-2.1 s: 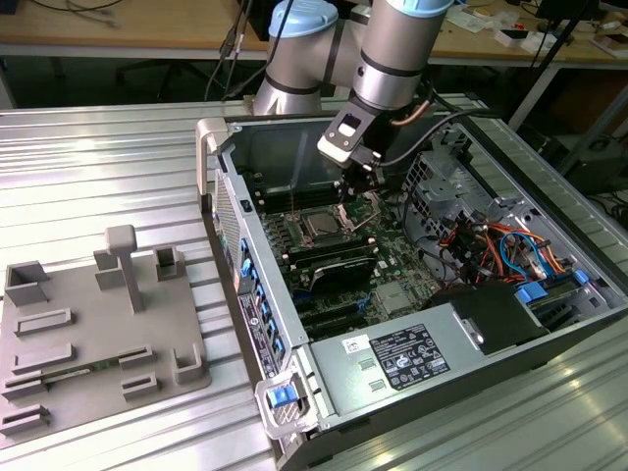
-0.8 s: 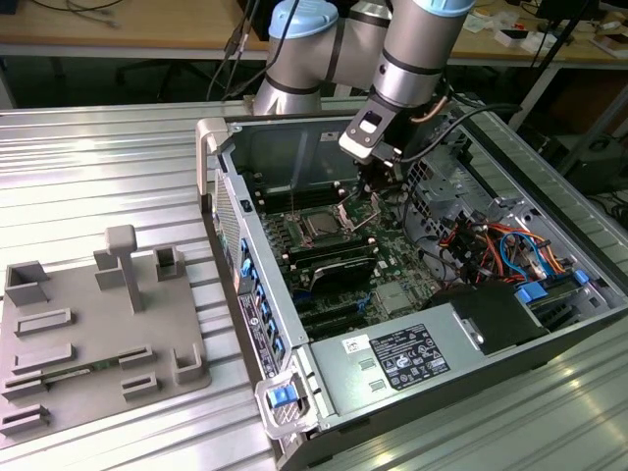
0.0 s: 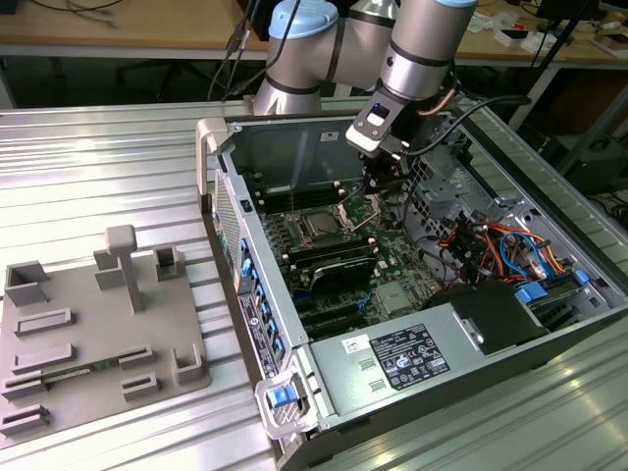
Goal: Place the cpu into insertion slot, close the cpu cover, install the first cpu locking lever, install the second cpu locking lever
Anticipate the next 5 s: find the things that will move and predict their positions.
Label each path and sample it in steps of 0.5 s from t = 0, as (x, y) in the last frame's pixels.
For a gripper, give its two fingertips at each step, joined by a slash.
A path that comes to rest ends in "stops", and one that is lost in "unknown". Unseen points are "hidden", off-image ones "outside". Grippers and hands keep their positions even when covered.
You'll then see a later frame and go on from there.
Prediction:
gripper: (372, 186)/(371, 184) (378, 185)/(377, 183) (386, 184)/(384, 182) (393, 183)/(391, 181) (393, 186)/(392, 184) (391, 191)/(390, 189) (390, 192)/(388, 190) (384, 193)/(383, 191) (380, 195)/(379, 192) (375, 196)/(373, 194) (366, 198)/(365, 196)

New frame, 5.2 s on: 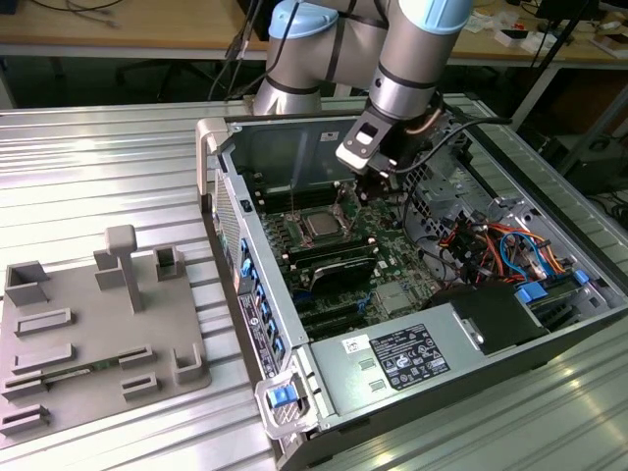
metal CPU socket cover: (347, 205) (332, 217) (323, 224) stops
gripper: (363, 199)/(362, 196) (355, 200)/(353, 198) (351, 201)/(349, 199) (350, 202)/(348, 199) (346, 202)/(345, 200) (333, 205)/(331, 203) stops

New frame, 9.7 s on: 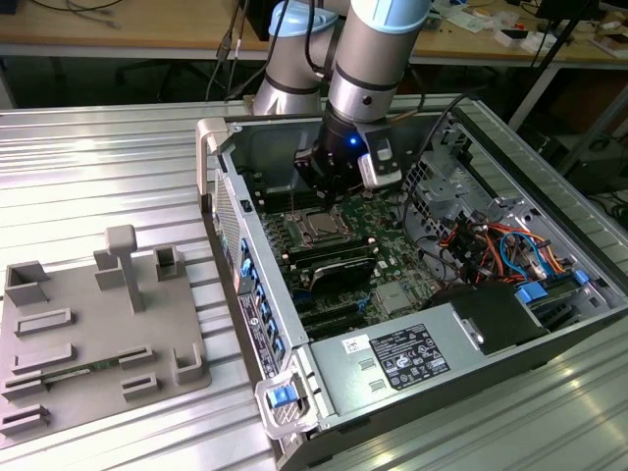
gripper: (331, 202)/(328, 201) (330, 201)/(327, 201) (329, 201)/(326, 202) (328, 201)/(325, 201) (328, 197)/(325, 197) (328, 197)/(325, 197) (328, 197)/(325, 197) (328, 197)/(325, 197) (327, 197)/(324, 197) (320, 197)/(317, 197) (321, 194)/(318, 194)

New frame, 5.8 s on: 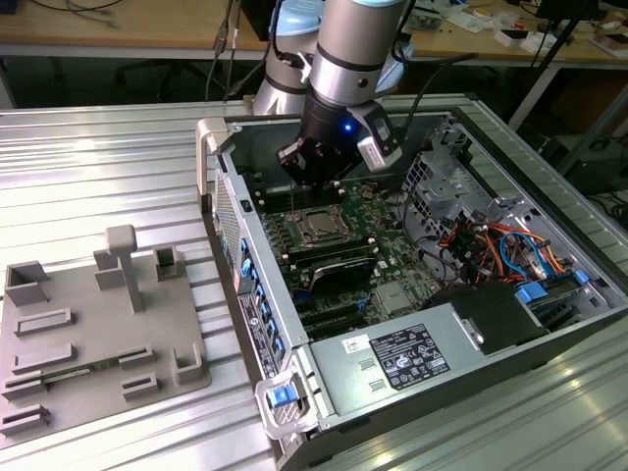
gripper: (316, 194)/(313, 194) (306, 196)/(303, 196) (300, 197)/(297, 198) (298, 197)/(295, 198) (298, 197)/(295, 198) (297, 197)/(295, 198) (294, 198)/(290, 199) (292, 196)/(289, 197) (289, 190)/(286, 191) (291, 186)/(288, 186) (302, 184)/(300, 185)

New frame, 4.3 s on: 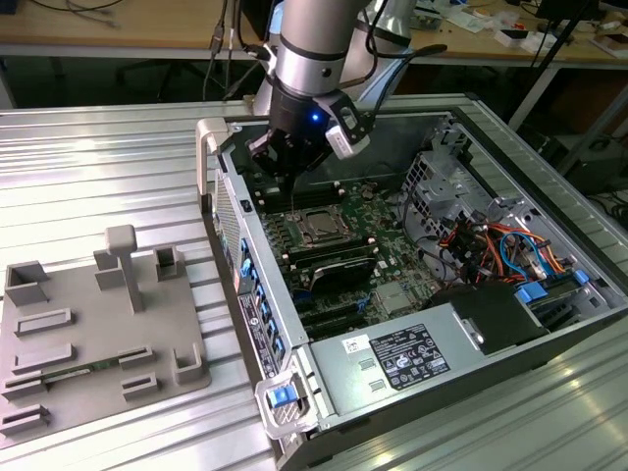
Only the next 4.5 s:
thin metal locking lever: (292, 198) (296, 197) (305, 199) (310, 200) stops
gripper: (289, 186)/(286, 187) (297, 185)/(294, 185) (308, 184)/(305, 184) (314, 183)/(311, 184) (315, 186)/(312, 186) (315, 189)/(312, 189) (315, 189)/(312, 190) (317, 188)/(314, 189) stops

